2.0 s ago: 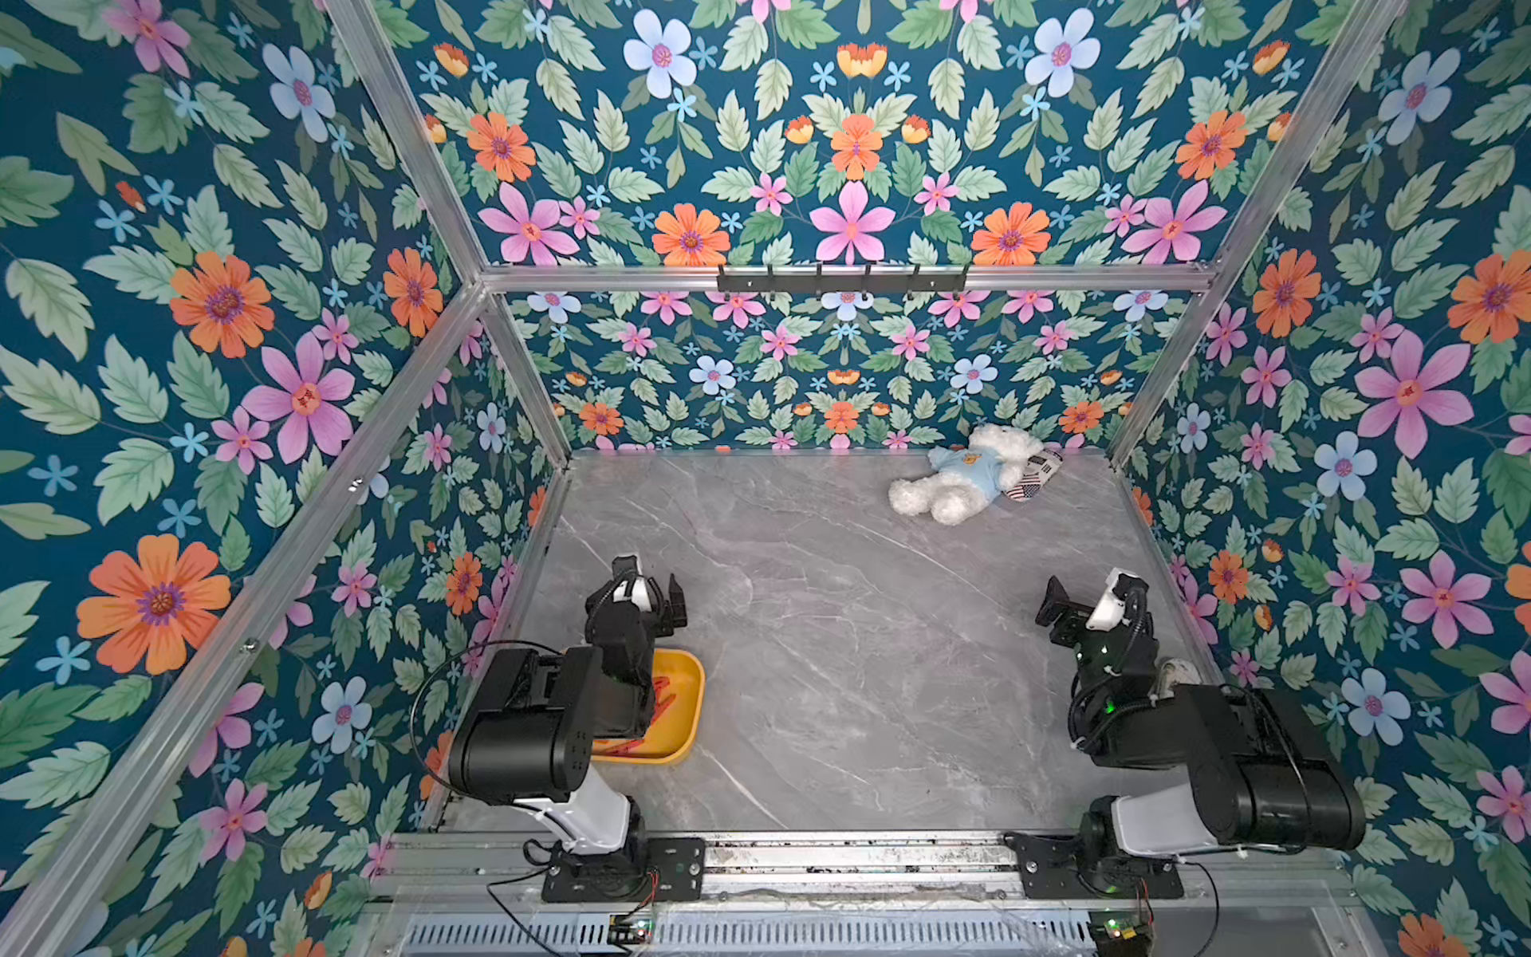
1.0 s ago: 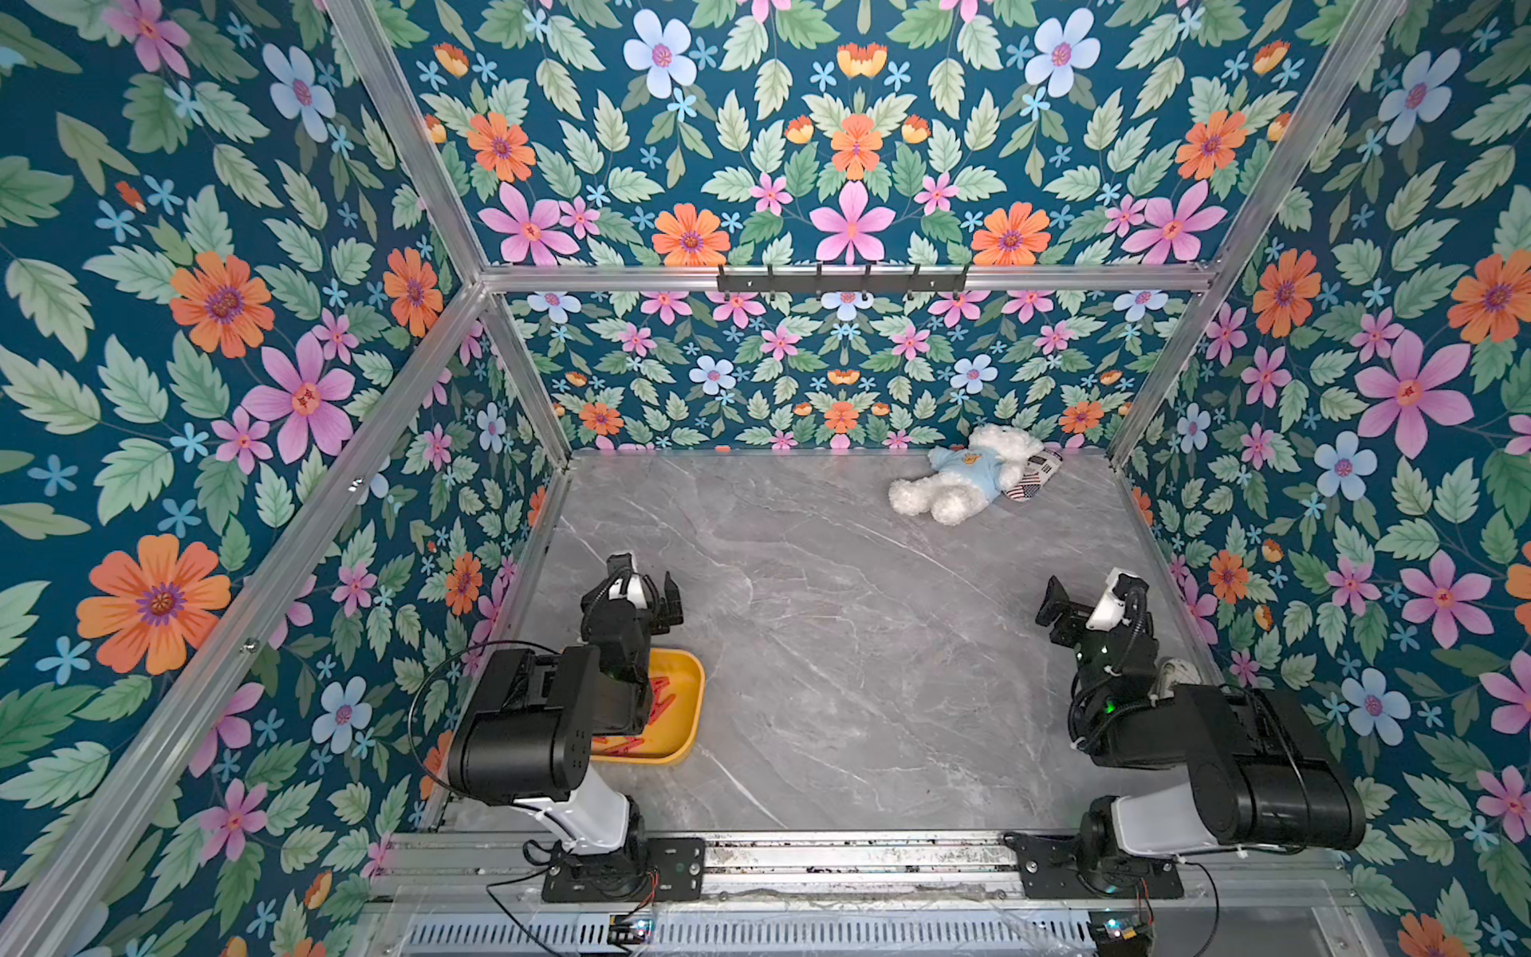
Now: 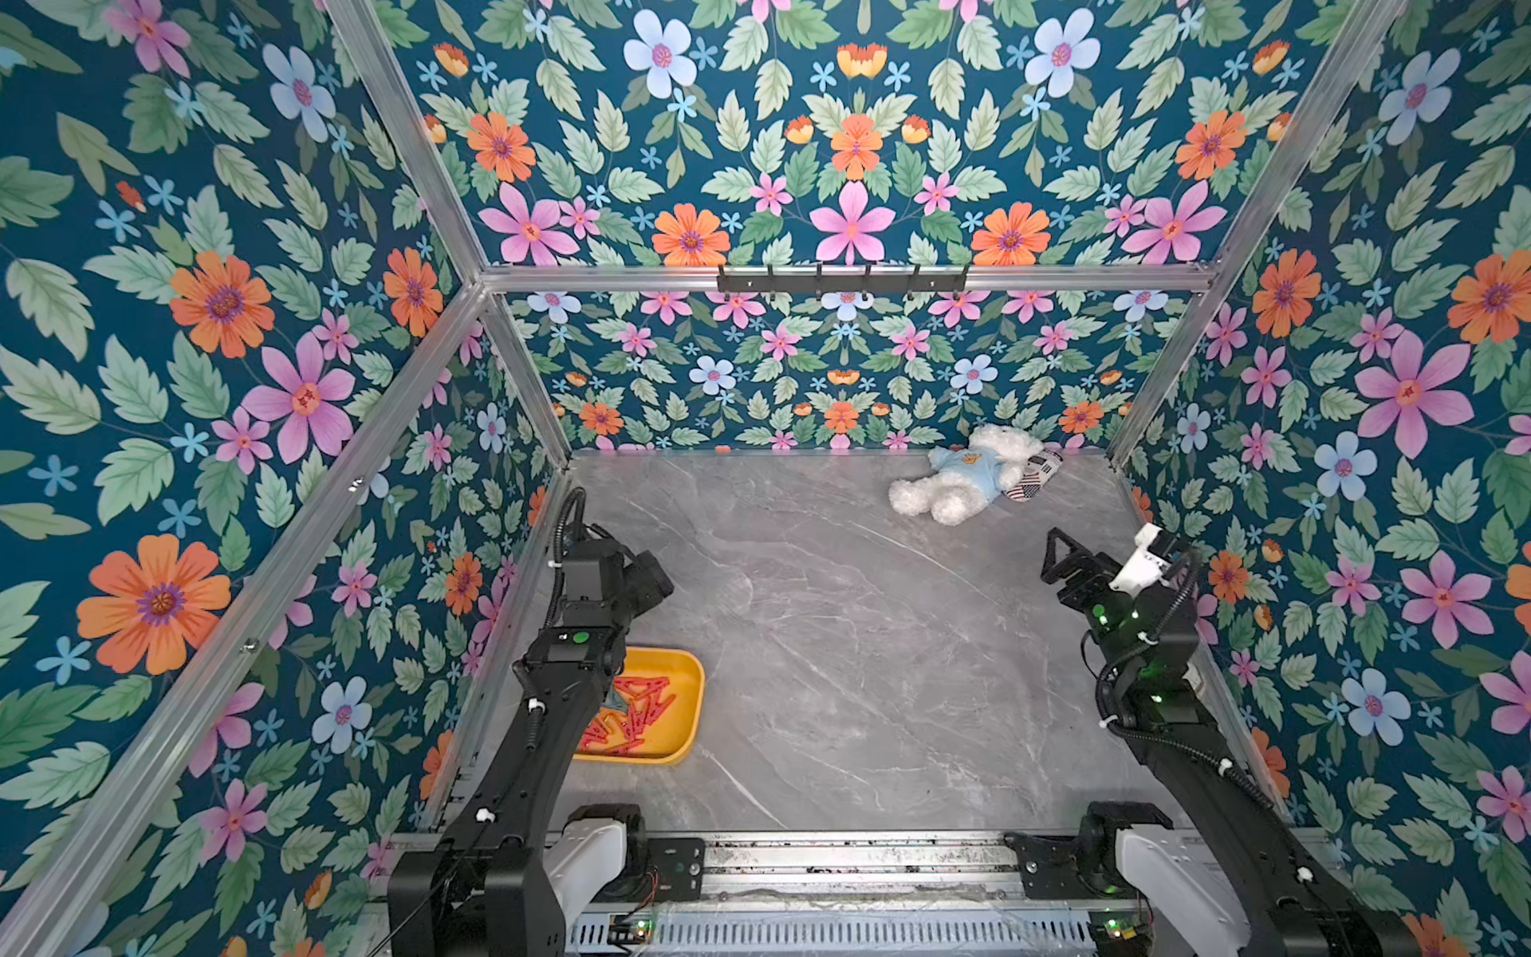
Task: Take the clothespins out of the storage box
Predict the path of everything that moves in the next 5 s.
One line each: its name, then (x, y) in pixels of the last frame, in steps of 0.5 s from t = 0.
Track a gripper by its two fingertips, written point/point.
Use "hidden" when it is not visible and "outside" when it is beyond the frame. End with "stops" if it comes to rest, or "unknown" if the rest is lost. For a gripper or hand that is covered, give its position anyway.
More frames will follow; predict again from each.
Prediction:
yellow storage box: (615, 703) (615, 703) (655, 687) (780, 639) (849, 593) (849, 593) (849, 593) (830, 591) stops
red clothespin: (658, 696) hidden hidden hidden (868, 586) (868, 586) (868, 586) (854, 586) stops
red clothespin: (589, 711) hidden hidden (744, 651) (813, 605) (813, 605) (813, 605) (794, 593) stops
teal clothespin: (610, 694) hidden hidden hidden (825, 591) (825, 591) (825, 591) (811, 584) stops
red clothespin: (600, 718) hidden hidden (758, 653) (825, 608) (825, 608) (825, 608) (806, 598) stops
robot's left gripper: (611, 588)/(656, 561) (675, 671)/(712, 656) (733, 654)/(751, 650) (835, 589)/(854, 586) (893, 547)/(926, 544) (805, 557)/(859, 548) (757, 606)/(785, 599) (749, 580)/(763, 578) (753, 563)/(769, 561) (725, 553)/(780, 542) (717, 553)/(773, 540)
robot's right gripper: (1055, 528)/(1097, 551) (992, 540)/(1036, 558) (986, 548)/(1032, 566) (996, 555)/(1041, 573) (994, 557)/(1042, 576) (943, 554)/(992, 569) (892, 542)/(941, 551) (884, 539)/(933, 550) (860, 550)/(893, 556) (859, 563)/(874, 567) (855, 575)/(867, 579)

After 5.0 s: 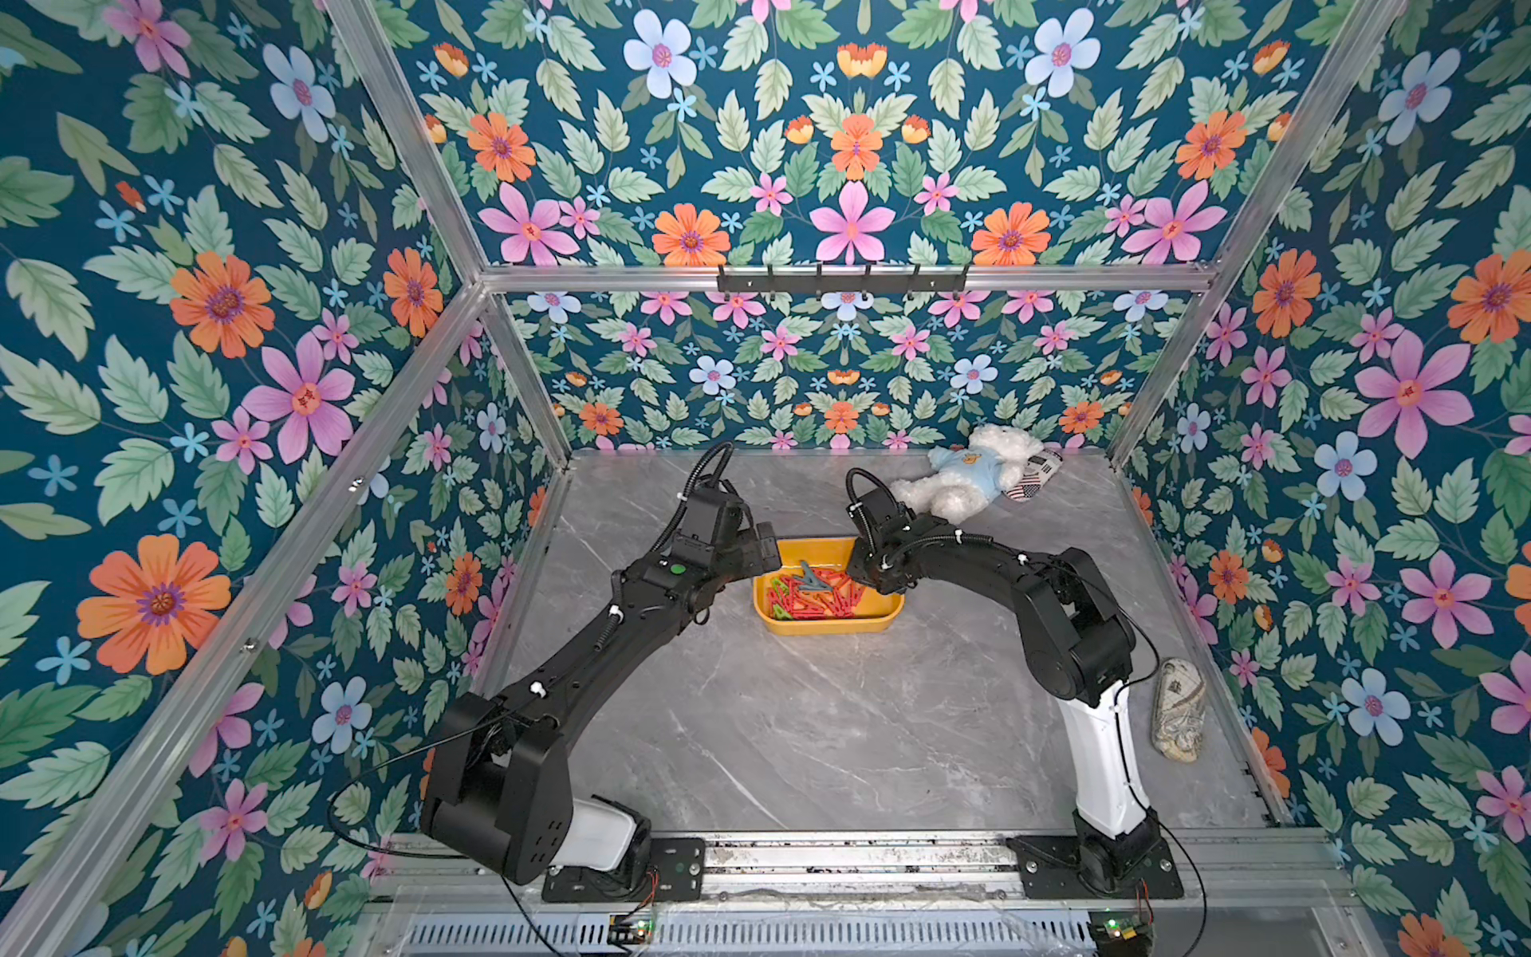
red clothespin: (852, 584) (852, 584) (858, 582) (871, 608) (886, 658) (869, 666) stops
robot's left gripper: (717, 553)/(773, 540) (710, 560)/(766, 546) (710, 570)/(766, 553) (716, 574)/(770, 557) (714, 576)/(769, 559) (713, 579)/(768, 561) (713, 582)/(767, 564) (737, 579)/(783, 565) (775, 578)/(794, 574) (785, 581)/(798, 580) (789, 583)/(796, 583)
robot's right gripper: (855, 575)/(867, 579) (856, 582)/(859, 583) (862, 563)/(863, 564) (875, 588)/(876, 588) (900, 646)/(901, 646) (881, 649)/(881, 649) (863, 655)/(872, 658) (857, 611)/(890, 624) (863, 587)/(915, 606) (869, 578)/(920, 598) (872, 577)/(922, 597)

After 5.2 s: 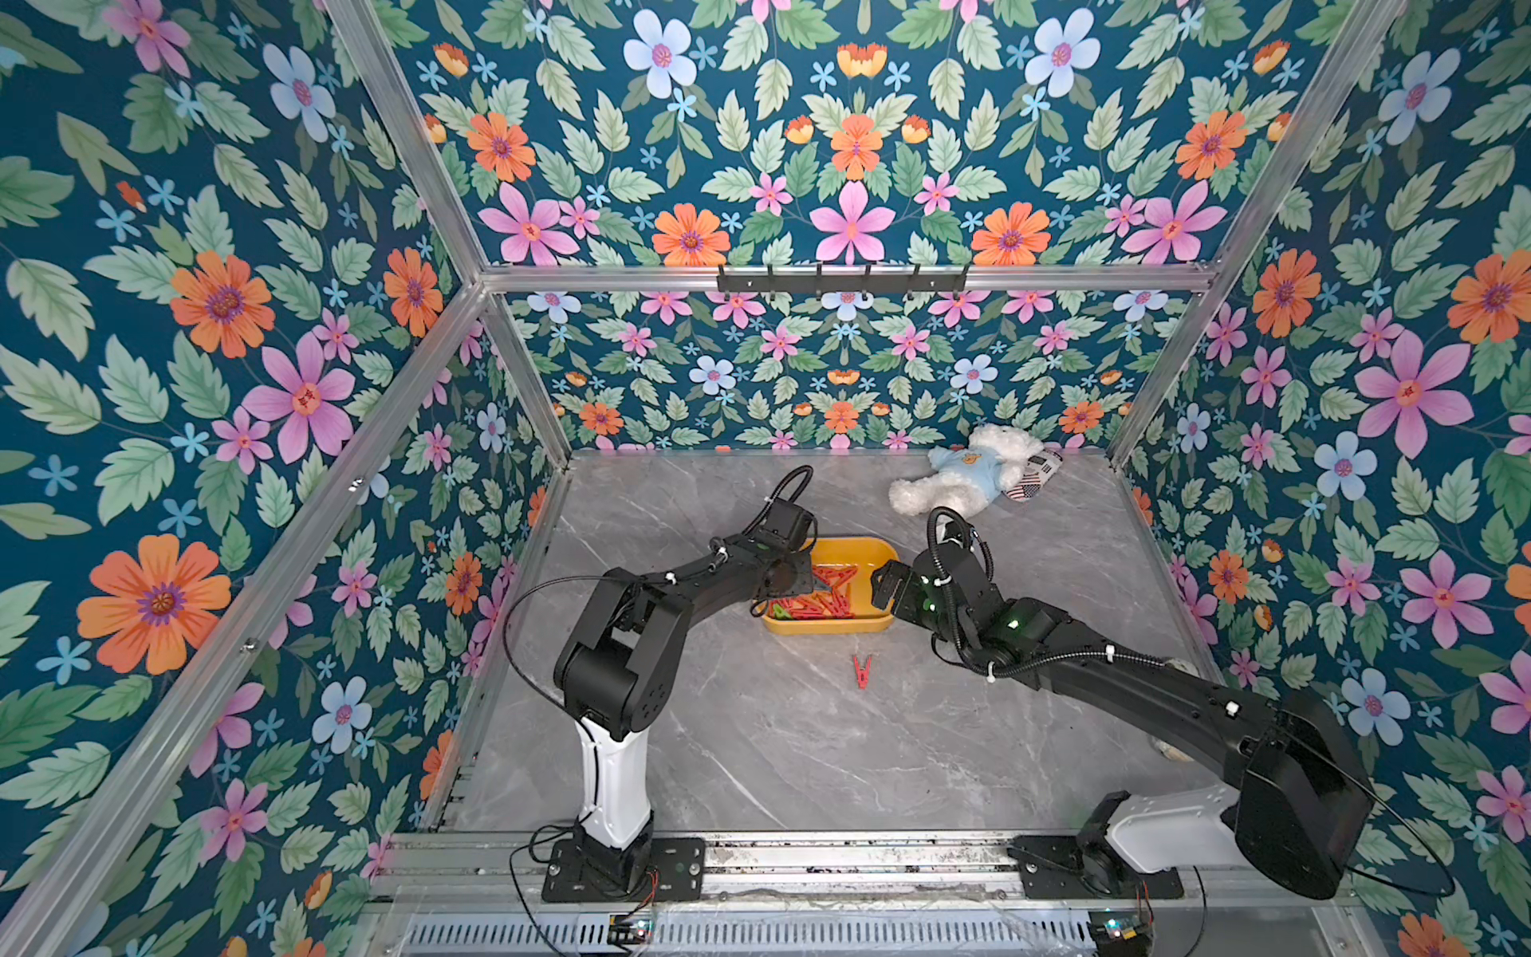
robot's left gripper: (790, 580)/(792, 580) (800, 571)/(802, 571) (822, 631)/(825, 631) (842, 655)/(844, 655) (843, 665)/(850, 665) (828, 641)/(853, 640) (764, 607)/(823, 595) (716, 605)/(774, 585) (705, 601)/(761, 579) stops
robot's right gripper: (873, 576)/(924, 597) (875, 586)/(926, 603) (890, 604)/(940, 618) (902, 609)/(951, 626) (904, 612)/(953, 630) (896, 599)/(943, 615) (872, 573)/(899, 580) (830, 566)/(852, 570) (799, 557)/(823, 559) (799, 564)/(818, 564) (814, 565)/(816, 565)

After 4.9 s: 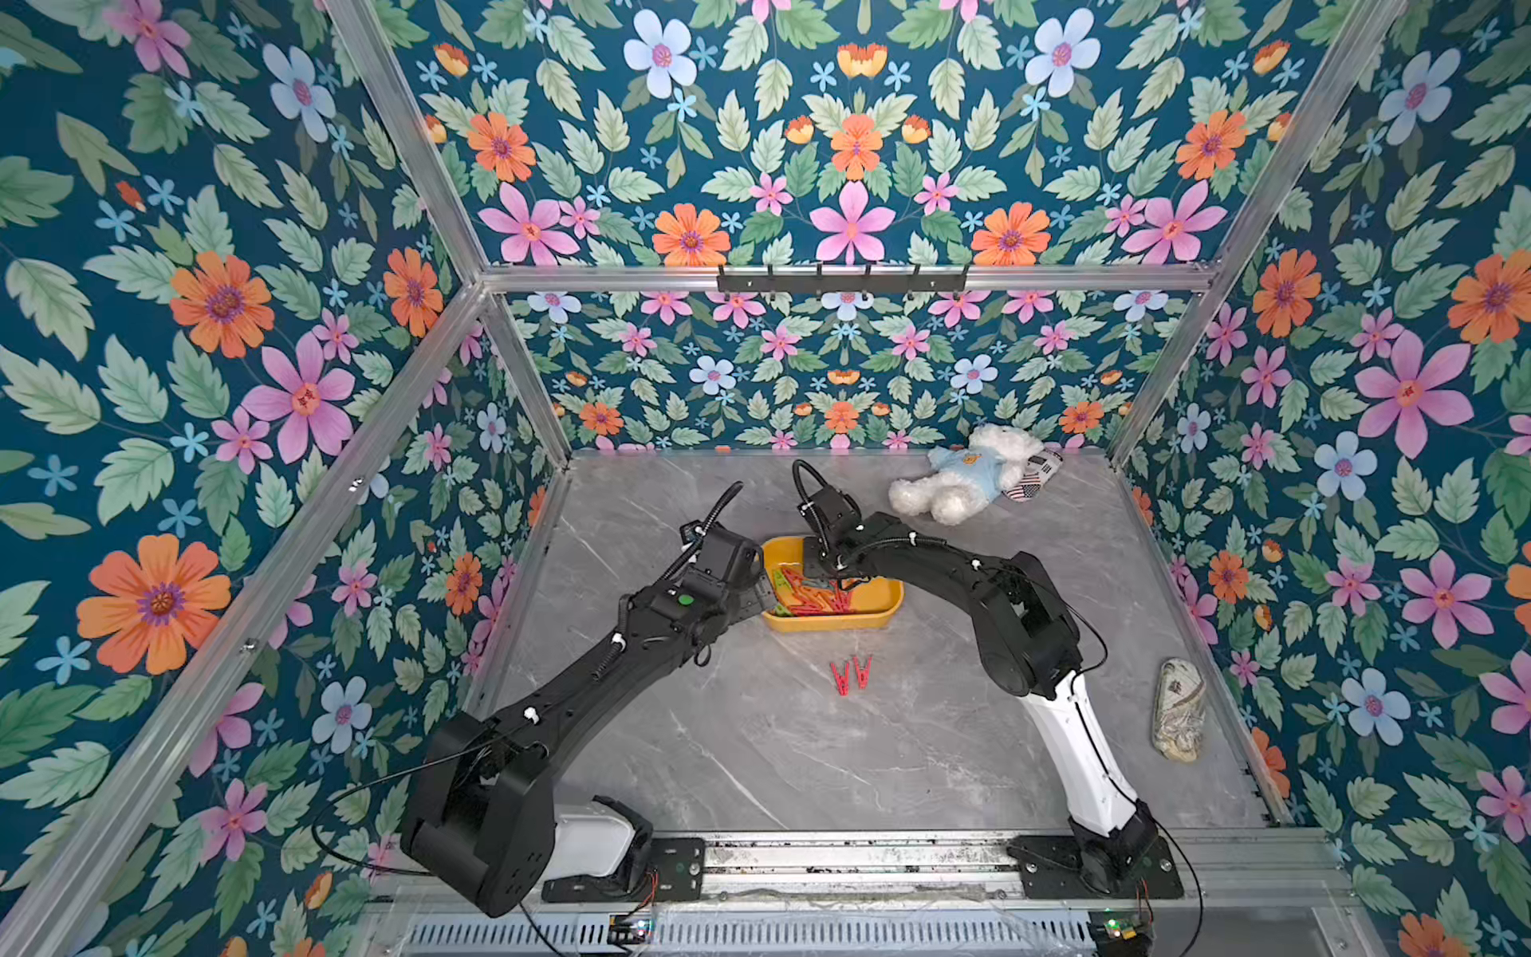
teal clothespin: (811, 579) (823, 577) hidden hidden (883, 670) stops
robot's left gripper: (704, 606)/(760, 584) (710, 603)/(766, 583) (728, 596)/(783, 580) (736, 596)/(790, 580) (737, 598)/(792, 582) (738, 599)/(792, 583) (750, 596)/(794, 583) (782, 577)/(804, 570) (794, 582)/(811, 577) stops
robot's right gripper: (812, 565)/(817, 565) (821, 554)/(823, 554) (861, 587)/(864, 588) (892, 642)/(894, 643) (889, 661)/(891, 662) (881, 658)/(892, 662) (877, 629)/(900, 636) (878, 583)/(932, 601) (897, 571)/(950, 590) stops

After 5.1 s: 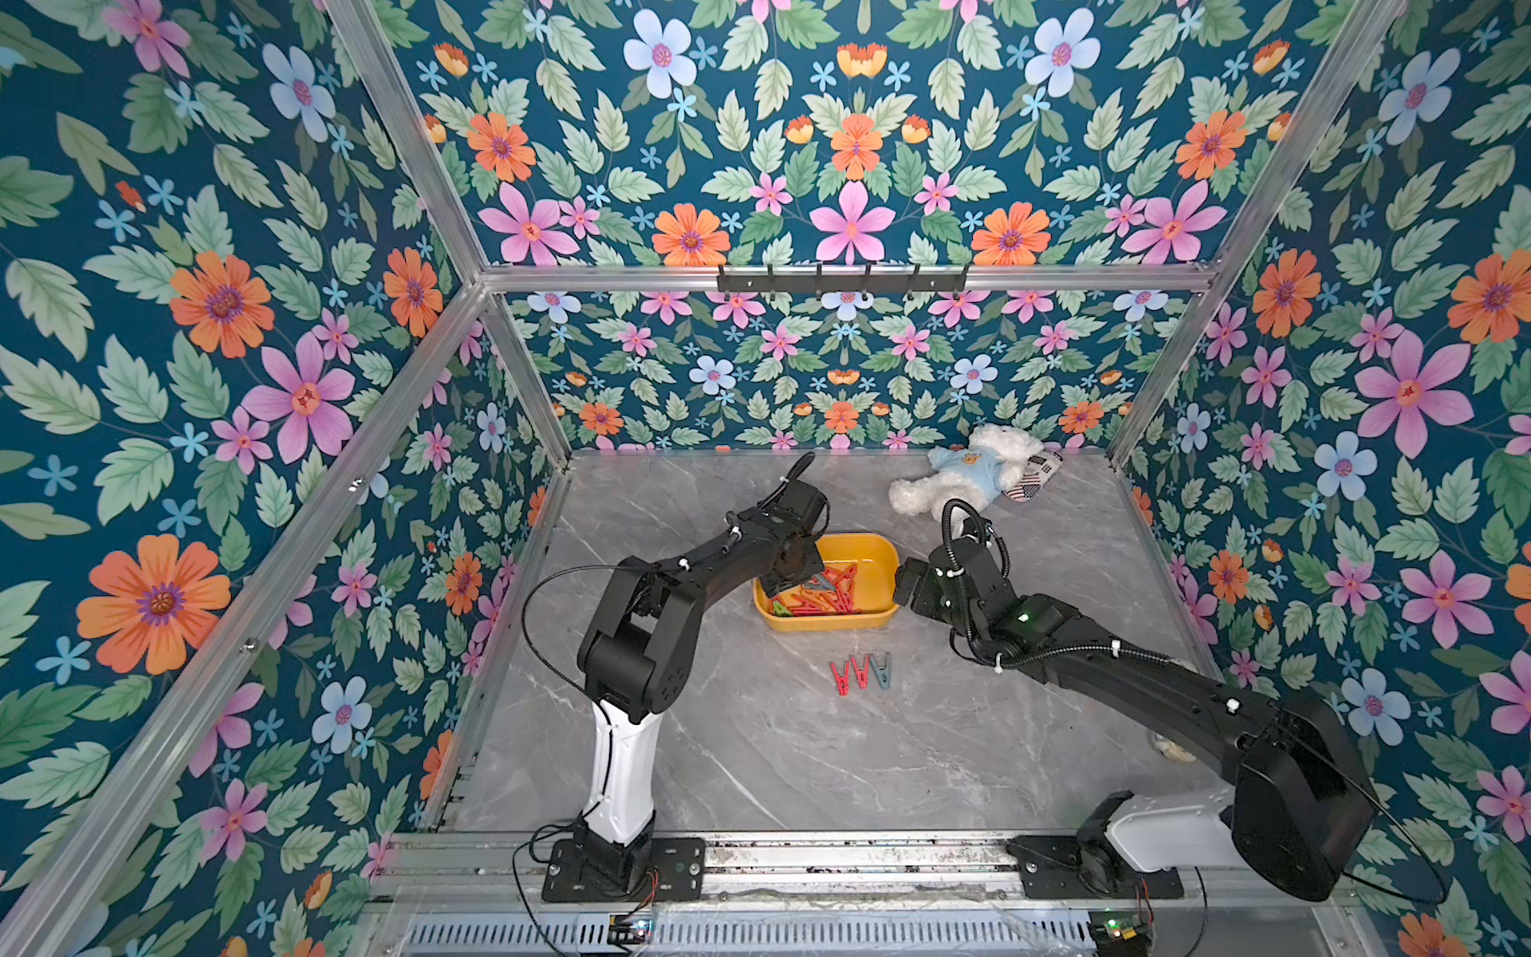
robot's left gripper: (796, 576)/(799, 574) (793, 584)/(804, 580) (799, 578)/(801, 577) (788, 563)/(789, 563) (789, 581)/(791, 581) (790, 581)/(800, 579) (791, 575)/(792, 575) (784, 565)/(786, 564) (789, 615)/(791, 614) (800, 668)/(802, 668) (808, 682)/(810, 682)
robot's right gripper: (897, 573)/(951, 591) (897, 574)/(950, 592) (896, 573)/(950, 592) (889, 573)/(941, 590) (880, 575)/(930, 593) (880, 577)/(931, 595) (880, 576)/(930, 594) (873, 578)/(923, 595) (861, 594)/(913, 606) (863, 608)/(914, 621) (871, 615)/(922, 630)

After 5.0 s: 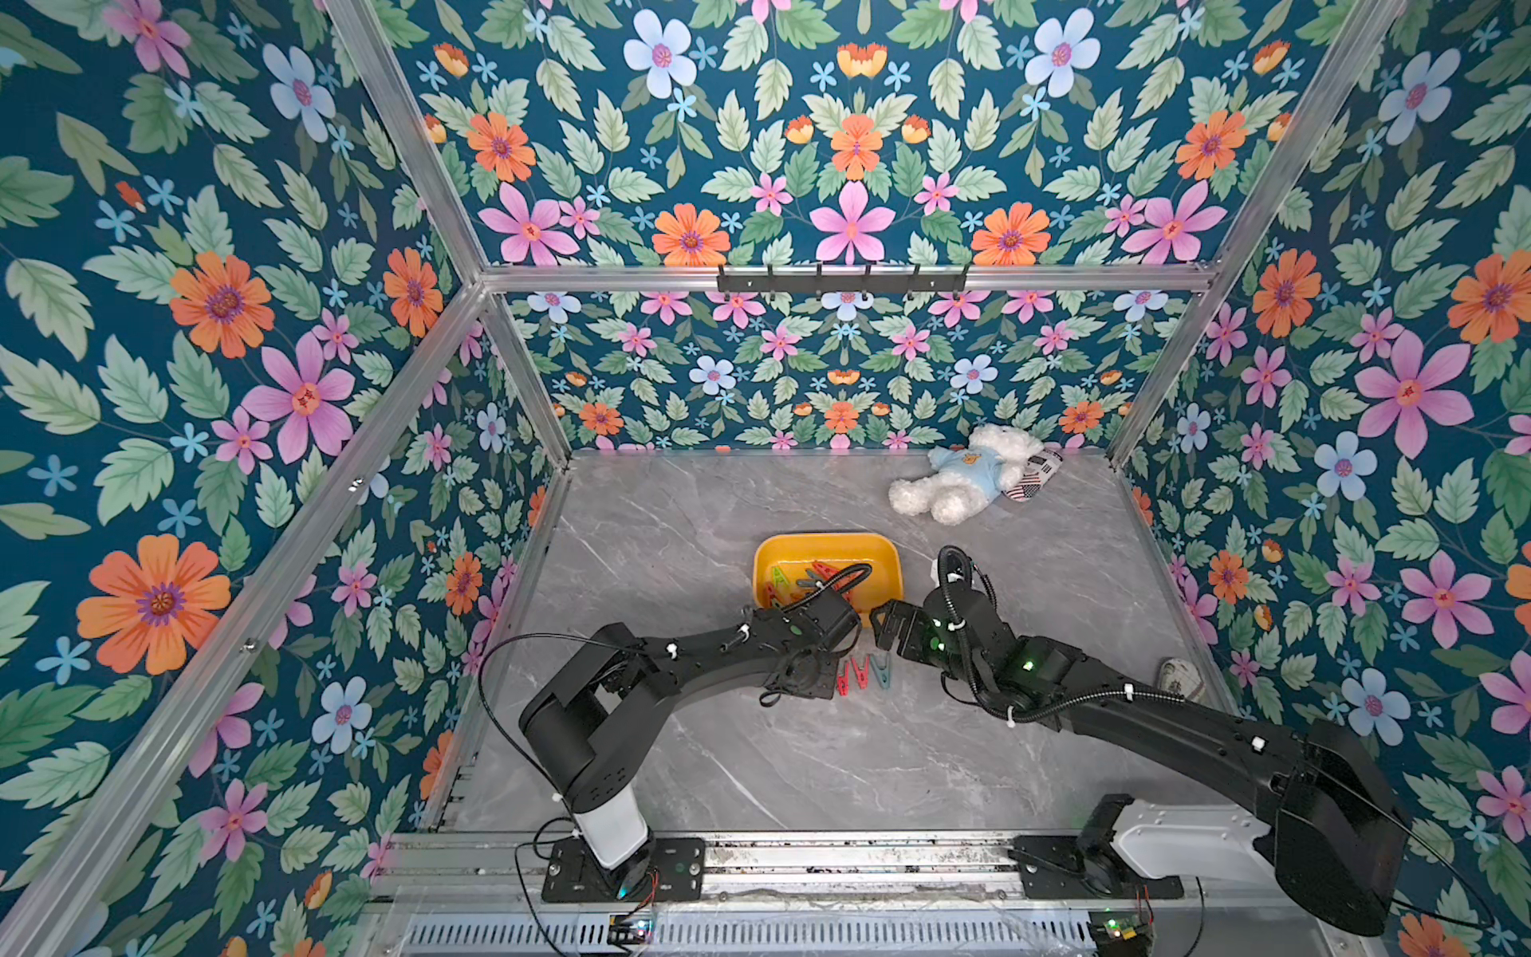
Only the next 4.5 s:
robot's left gripper: (808, 682)/(810, 682) (806, 666)/(824, 670) (757, 613)/(809, 611) (717, 605)/(776, 590) (712, 610)/(770, 594) (709, 616)/(767, 600) stops
robot's right gripper: (871, 615)/(922, 630) (865, 610)/(916, 624) (847, 579)/(889, 586) (818, 565)/(845, 565) (801, 567)/(819, 564) (793, 568)/(806, 566) (797, 579)/(808, 577) stops

